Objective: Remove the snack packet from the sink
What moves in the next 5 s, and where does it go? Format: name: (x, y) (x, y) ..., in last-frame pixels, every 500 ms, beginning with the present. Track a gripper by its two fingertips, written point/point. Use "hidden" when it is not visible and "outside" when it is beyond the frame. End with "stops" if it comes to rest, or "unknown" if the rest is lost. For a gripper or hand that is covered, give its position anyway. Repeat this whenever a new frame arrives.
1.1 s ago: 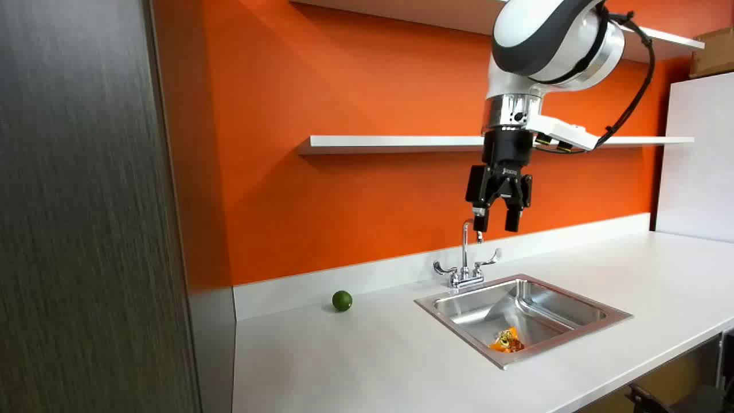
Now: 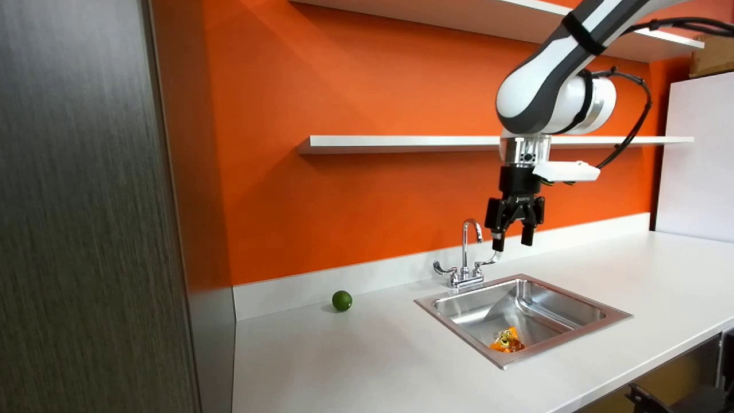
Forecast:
gripper: (524, 244)/(499, 250) (523, 260)/(503, 268) (524, 278)/(507, 288) (526, 298)/(509, 308) (526, 318)/(511, 328) (529, 330)/(514, 341) (527, 337)/(512, 348) (526, 343)/(512, 355) (522, 351)/(516, 357) (519, 353)/(519, 353) (514, 344)/(513, 344)

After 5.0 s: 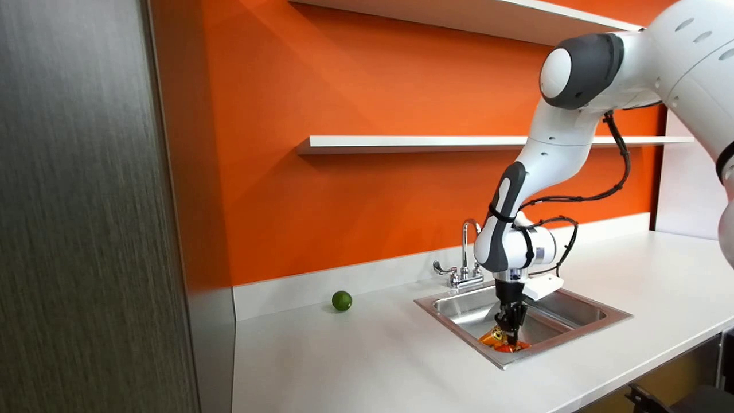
orange snack packet: (505, 342) (497, 323) (491, 308) (481, 306) (459, 319) (439, 335) (423, 350) stops
gripper: (514, 344)/(513, 344) (504, 323)/(504, 323) (499, 307)/(499, 307) (491, 302)/(490, 302) (468, 313)/(468, 313) (444, 333)/(444, 333) (430, 346)/(430, 347) (428, 337)/(418, 345) (425, 314)/(405, 327) (431, 299)/(407, 309) (453, 280)/(426, 289)

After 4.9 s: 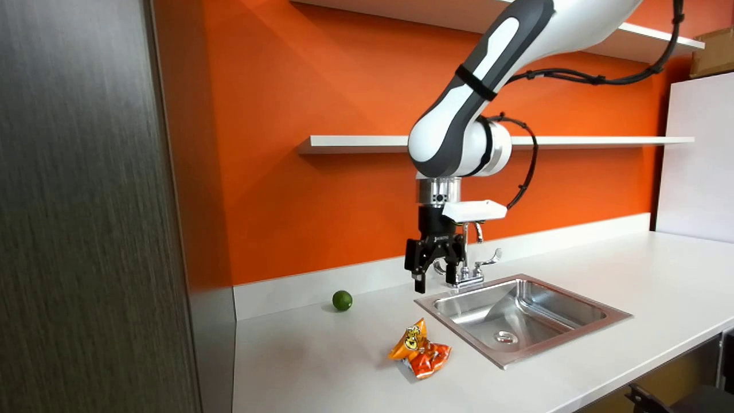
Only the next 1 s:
gripper: (449, 283)/(422, 292) (486, 264)/(457, 273) (520, 254)/(489, 261)

